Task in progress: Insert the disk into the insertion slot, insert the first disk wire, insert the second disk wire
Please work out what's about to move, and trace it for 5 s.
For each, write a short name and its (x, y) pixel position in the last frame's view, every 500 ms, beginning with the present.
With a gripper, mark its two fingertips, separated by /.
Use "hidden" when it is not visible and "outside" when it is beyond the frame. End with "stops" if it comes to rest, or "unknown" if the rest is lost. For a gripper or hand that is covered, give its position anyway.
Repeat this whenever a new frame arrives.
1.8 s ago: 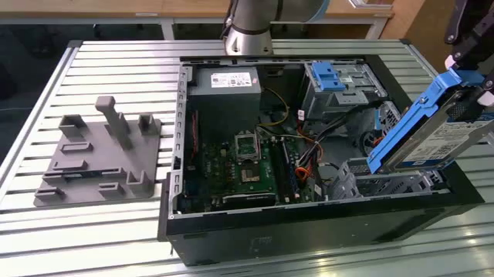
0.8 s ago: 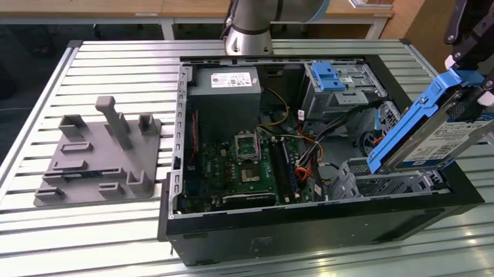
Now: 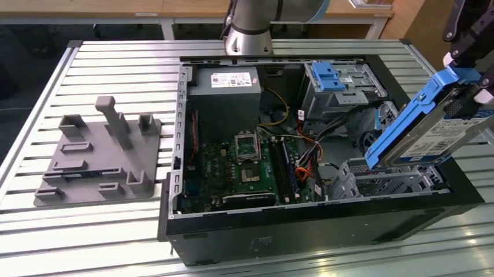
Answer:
hard disk in blue caddy: (441, 122) (439, 119) (437, 116) (435, 114) (433, 111) (433, 112) (433, 113) (432, 115) (430, 118) (429, 120) (427, 122)
gripper: (437, 91)/(453, 110) (433, 86)/(447, 105) (432, 83)/(445, 102) (431, 83)/(445, 102) (429, 81)/(442, 100) (428, 83)/(441, 102) (428, 85)/(441, 104) (427, 88)/(439, 107) (424, 92)/(436, 110) (422, 95)/(434, 113) (420, 97)/(432, 115)

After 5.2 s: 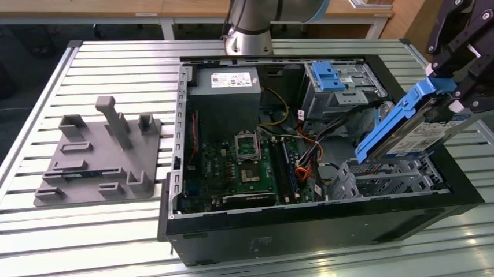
hard disk in blue caddy: (427, 123) (426, 125) (424, 127) (422, 129) (421, 131) (420, 133) (419, 134) (418, 136) (416, 138) (415, 140) (413, 142)
gripper: (420, 97)/(431, 116) (418, 100)/(430, 118) (416, 102)/(428, 120) (415, 104)/(426, 122) (414, 106)/(425, 124) (413, 108)/(424, 126) (412, 110)/(423, 128) (411, 111)/(422, 130) (409, 113)/(420, 131) (408, 115)/(419, 133) (406, 118)/(417, 136)

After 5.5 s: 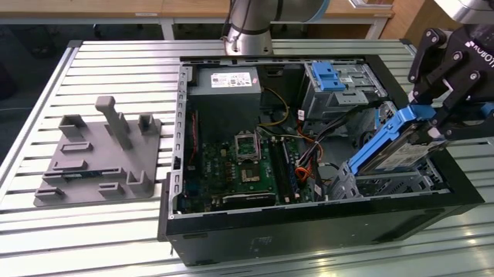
hard disk in blue caddy: (411, 145) (408, 149) (405, 152) (401, 155) (395, 159) (387, 167) (377, 175) (367, 183) stops
gripper: (404, 121)/(414, 139) (402, 125)/(412, 143) (398, 130)/(408, 148) (395, 135)/(404, 152) (393, 134)/(404, 156) (392, 132)/(405, 159) (391, 130)/(407, 161) stops

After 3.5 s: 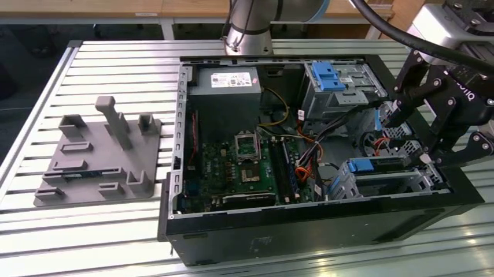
gripper: (390, 128)/(409, 163) (390, 128)/(409, 162) (390, 128)/(409, 162) (390, 128)/(409, 163) (392, 133)/(412, 167) (392, 130)/(412, 163) (395, 128)/(416, 160) (399, 127)/(421, 158) (400, 122)/(421, 151) (400, 119)/(416, 140) (400, 115)/(415, 133)

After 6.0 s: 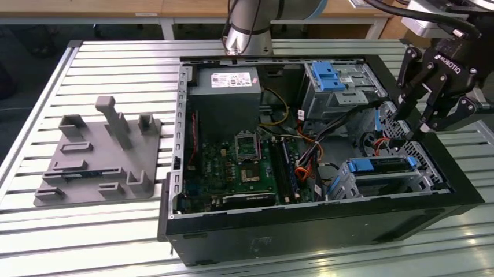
gripper: (398, 121)/(412, 139) (396, 124)/(409, 143) (394, 127)/(407, 145) (394, 132)/(404, 146) (394, 135)/(401, 146) (394, 135)/(402, 146) (395, 136)/(402, 147) (395, 137)/(401, 148) (396, 141)/(399, 145) stops

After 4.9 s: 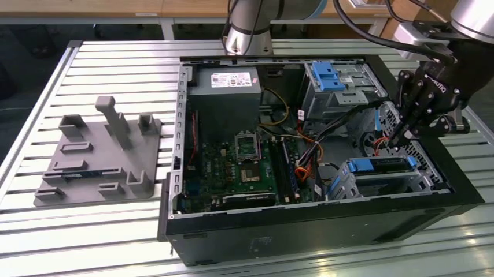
gripper: (396, 141)/(398, 144) (397, 141)/(399, 145) (399, 144)/(401, 148) (401, 148)/(403, 152) (401, 150)/(403, 154) stops

